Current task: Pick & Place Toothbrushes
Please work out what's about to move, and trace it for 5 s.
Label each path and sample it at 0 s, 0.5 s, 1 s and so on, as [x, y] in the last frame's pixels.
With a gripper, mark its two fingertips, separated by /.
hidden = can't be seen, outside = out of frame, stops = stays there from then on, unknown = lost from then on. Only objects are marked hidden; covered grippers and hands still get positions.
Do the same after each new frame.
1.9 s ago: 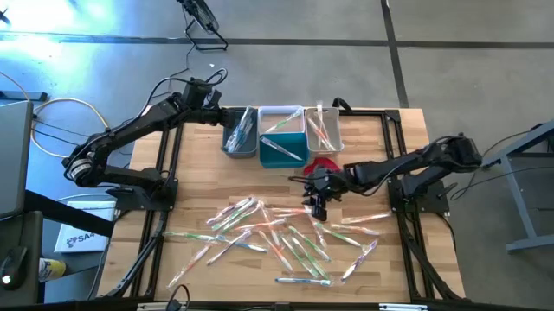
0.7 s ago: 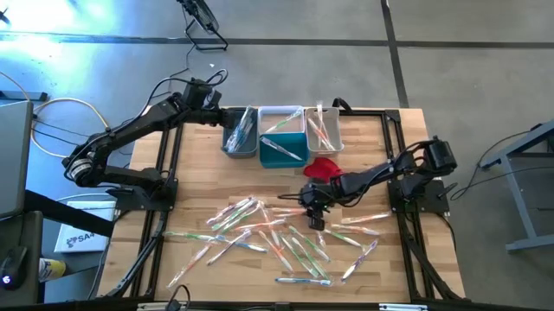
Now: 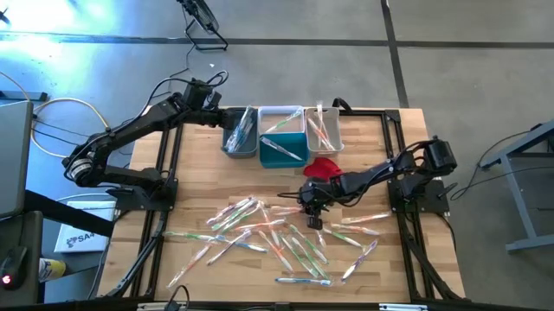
orange wrapped toothbrush: [296, 209] [300, 181] [305, 153] [312, 126] [318, 108] [321, 111] [327, 118] [329, 123] stops
robot's left gripper: [233, 119]/[234, 119] [232, 121]/[233, 121] [231, 121]/[232, 122] [229, 118]/[230, 118] [228, 108]/[229, 108] [230, 88]/[231, 89] [231, 83]/[232, 84] [237, 84]/[238, 84] stops
robot's right gripper: [300, 211]/[300, 209] [298, 200]/[298, 198] [309, 159]/[309, 158] [317, 131]/[318, 130] [323, 109]/[323, 109] [322, 113]/[322, 113] [329, 121]/[330, 121] [330, 125]/[330, 125] [328, 127]/[333, 126] [325, 120]/[330, 119] [328, 120]/[331, 119]

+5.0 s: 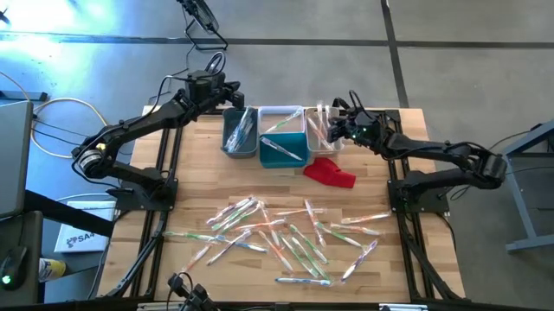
robot's left gripper: [239, 83]/[240, 83] [255, 99]/[256, 100] [267, 120]/[268, 121] [274, 136]/[274, 137] [277, 147]/[277, 148] [278, 151]/[278, 152] [277, 151]/[278, 152] [276, 153]/[276, 153] [273, 156]/[273, 157] stops
robot's right gripper: [328, 120]/[331, 119] [324, 128]/[324, 127] [324, 130]/[324, 129] [319, 149]/[319, 149] [322, 165]/[322, 164] [327, 176]/[327, 176] [329, 181]/[329, 181] [333, 186]/[333, 185] [337, 221]/[337, 221] [345, 242]/[345, 242] [343, 241]/[344, 237]

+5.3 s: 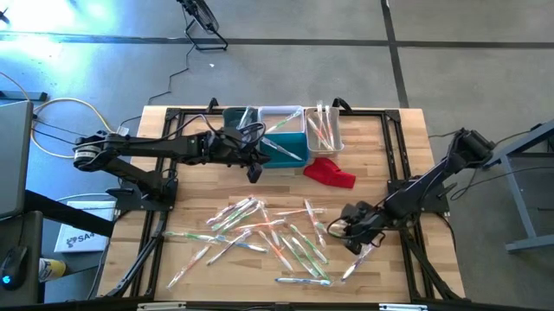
green wrapped toothbrush: [338, 235] [338, 235] [338, 235] [341, 231] [341, 217] [333, 188] [322, 156] [310, 123] [284, 106] [278, 107] [281, 110]
robot's left gripper: [271, 158]/[272, 158] [271, 158]/[272, 159] [271, 159]/[272, 159] [271, 159]/[272, 159] [272, 158]/[273, 159] [274, 150]/[274, 150] [267, 128]/[267, 128] [256, 110]/[256, 110] [246, 100]/[247, 100] [237, 91]/[238, 91] [233, 88]/[234, 88]
robot's right gripper: [342, 237]/[344, 232] [340, 242]/[343, 236] [342, 239]/[342, 238] [345, 242]/[345, 241] [346, 219]/[346, 219] [334, 192]/[335, 191] [323, 158]/[323, 158] [309, 129]/[310, 129] [284, 111]/[284, 111] [279, 111]/[279, 111] [283, 114]/[283, 113]

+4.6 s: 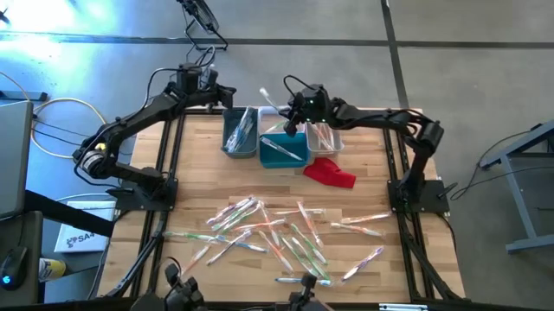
green wrapped toothbrush: [278, 108] [281, 111] [283, 114] [281, 116] [280, 122] stops
robot's left gripper: [235, 90]/[236, 90] [233, 88]/[233, 88] [232, 87]/[233, 88] [231, 87]/[232, 87] [231, 87]/[232, 87] [232, 87]/[232, 87] [232, 87]/[232, 87] [244, 97]/[245, 97] [260, 121]/[261, 121] [269, 147]/[269, 148] [255, 175]/[256, 176]
robot's right gripper: [280, 113]/[280, 113] [285, 113]/[286, 113] [286, 118]/[286, 117] [285, 119]/[287, 115] [282, 110]/[284, 104] [287, 96]/[289, 92] [287, 103]/[288, 101] [299, 110]/[299, 109] [311, 129]/[311, 129] [317, 148]/[317, 148] [316, 159]/[316, 158]

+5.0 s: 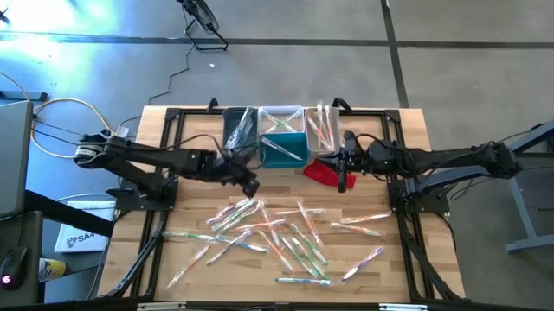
robot's left gripper: [255, 175]/[256, 176] [236, 193]/[237, 193] [233, 202]/[234, 202] [229, 206]/[231, 208] [228, 204]/[234, 211] [227, 205]/[231, 211] [227, 205]/[231, 211] [231, 204]/[235, 209] [229, 206]/[233, 211] stops

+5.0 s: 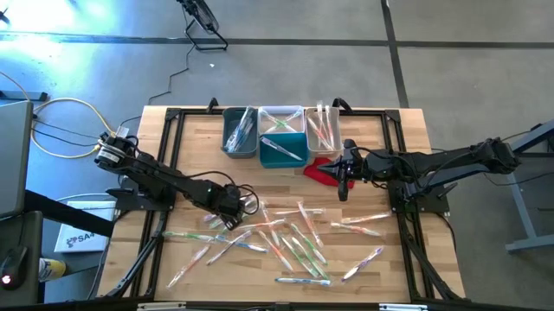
purple wrapped toothbrush: [228, 210] [229, 211] [229, 211] [230, 212] [227, 206] [228, 192] [240, 175] [250, 164] [262, 142] [260, 132] [268, 134]
robot's left gripper: [227, 207]/[231, 212] [229, 208]/[234, 214] [230, 210]/[232, 212] [231, 211]/[232, 211] [226, 205]/[226, 205] [233, 191]/[233, 191] [242, 181]/[242, 181] [250, 170]/[250, 170] [263, 142]/[263, 142] [260, 131]/[260, 131] [270, 134]/[270, 134]
robot's right gripper: [317, 168]/[317, 168] [317, 168]/[317, 168] [317, 168]/[317, 168] [317, 168]/[318, 168] [318, 168]/[318, 168] [318, 168]/[318, 168] [318, 168]/[318, 168] [318, 165]/[318, 164] [318, 160]/[319, 160] [320, 155]/[320, 155] [324, 141]/[324, 141]

